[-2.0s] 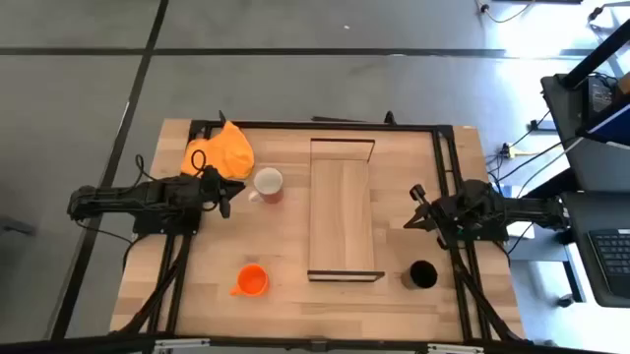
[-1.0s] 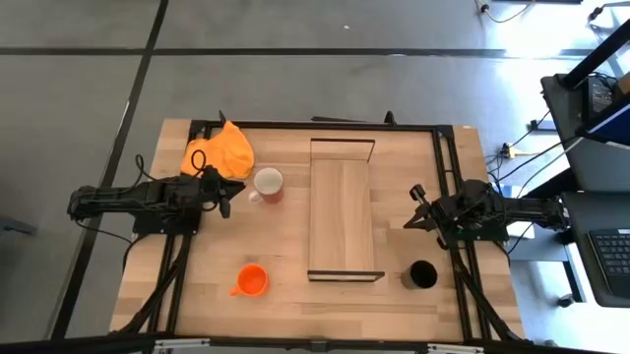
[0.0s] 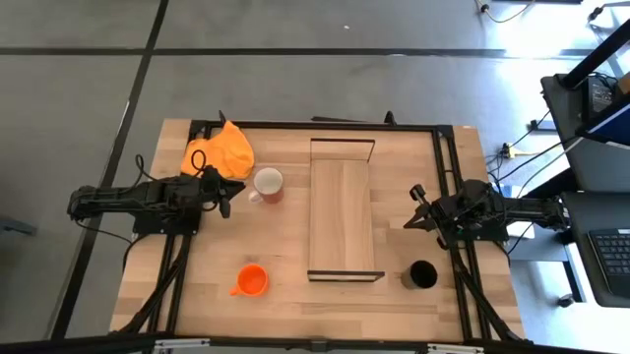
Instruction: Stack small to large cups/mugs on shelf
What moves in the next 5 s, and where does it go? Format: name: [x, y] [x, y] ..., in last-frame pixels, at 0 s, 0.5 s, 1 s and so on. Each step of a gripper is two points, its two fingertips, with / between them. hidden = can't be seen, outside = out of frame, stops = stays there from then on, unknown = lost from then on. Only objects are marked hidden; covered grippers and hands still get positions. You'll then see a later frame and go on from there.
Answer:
robot's right gripper: [404, 228]/[404, 227] [404, 228]/[404, 227] [404, 228]/[404, 227] [404, 228]/[404, 227] [404, 228]/[404, 227] [404, 228]/[404, 227] [411, 214]/[411, 214] [464, 174]/[464, 174] [431, 184]/[431, 184] [429, 197]/[429, 197] [429, 204]/[429, 204]

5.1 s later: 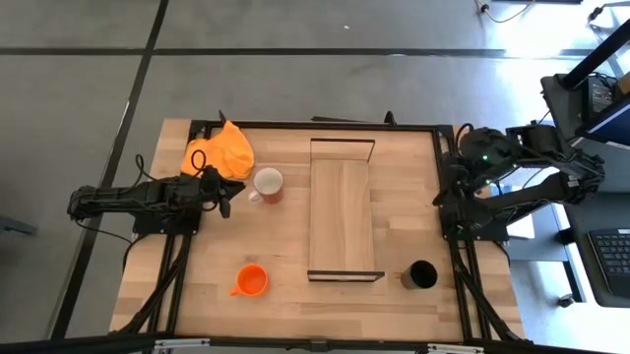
robot's right gripper: [434, 207]/[434, 207] [432, 207]/[432, 207] [417, 198]/[417, 197] [412, 194]/[412, 193] [406, 194]/[406, 194] [389, 198]/[389, 198] [369, 207]/[368, 207] [378, 198]/[378, 198] [412, 194]/[412, 193] [447, 233]/[447, 232] [441, 255]/[444, 251]

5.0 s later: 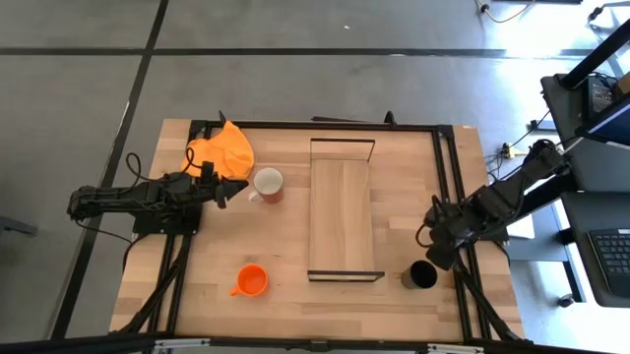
dark cylindrical cup: [419, 275] [419, 275] [419, 275] [415, 266] [403, 244] [392, 222] [346, 203] [305, 200] [289, 207] [290, 204] [290, 201]
robot's right gripper: [441, 255]/[444, 251] [429, 267]/[434, 261] [427, 267]/[432, 261] [429, 264]/[430, 264] [433, 253]/[433, 253] [404, 208]/[404, 208] [349, 184]/[349, 184] [316, 189]/[316, 189] [298, 194]/[298, 194] [297, 191]/[297, 191] [298, 188]/[298, 188]

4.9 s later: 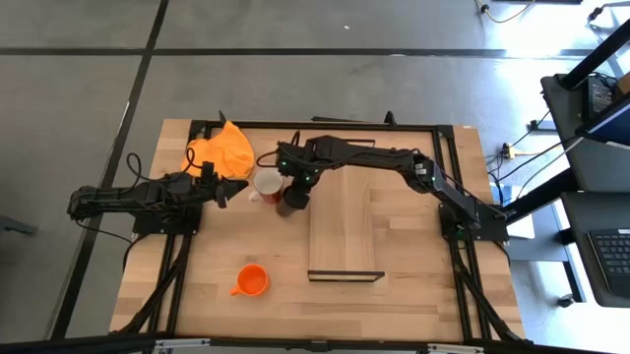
dark cylindrical cup: [290, 201] [291, 201] [297, 197] [320, 172] [335, 154] [344, 164] stops
robot's left gripper: [248, 183]/[249, 184] [248, 183]/[249, 184] [248, 183]/[249, 184] [248, 182]/[249, 183] [248, 182]/[249, 183] [248, 183]/[249, 184] [248, 184]/[249, 185] [247, 183]/[248, 184] [247, 178]/[248, 179] [254, 181]/[256, 183] [259, 163]/[264, 165]
robot's right gripper: [298, 188]/[298, 188] [298, 188]/[298, 188] [301, 185]/[301, 185] [329, 157]/[329, 157] [347, 139]/[347, 139] [353, 153]/[353, 153] [352, 154]/[354, 152] [336, 156]/[340, 152] [330, 160]/[334, 155] [338, 124]/[342, 119] [350, 102]/[355, 98]

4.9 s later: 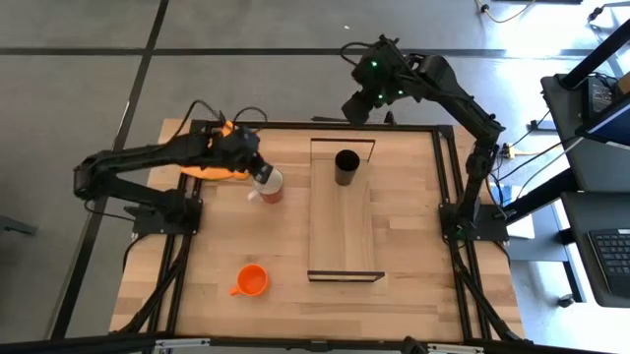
white and red mug: [268, 186] [268, 186] [268, 186] [269, 187] [270, 188] [282, 187] [297, 185] [316, 192] [329, 200] [333, 199] [336, 196]
robot's left gripper: [262, 161]/[266, 164] [253, 168]/[259, 171] [257, 168]/[263, 171] [261, 171]/[265, 174] [263, 174]/[265, 175] [265, 170]/[265, 171] [287, 163]/[287, 164] [313, 179]/[313, 180] [327, 181]/[327, 181] [330, 182]/[331, 183] [335, 179]/[336, 181]
robot's right gripper: [349, 104]/[354, 100] [353, 99]/[358, 94] [355, 96]/[360, 92] [355, 97]/[361, 93] [356, 98]/[361, 94] [373, 97]/[379, 93] [410, 83]/[417, 80] [421, 76]/[428, 73] stops

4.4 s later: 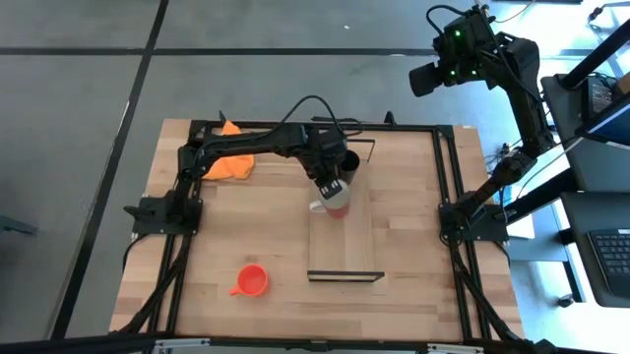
robot's left gripper: [329, 183]/[330, 184] [333, 180]/[335, 182] [335, 179]/[337, 182] [336, 175]/[338, 178] [334, 176]/[336, 178] [338, 180]/[340, 182] [341, 180]/[343, 182] [336, 177]/[337, 180] [324, 173]/[326, 176] [320, 184]/[321, 187] [328, 187]/[330, 189]

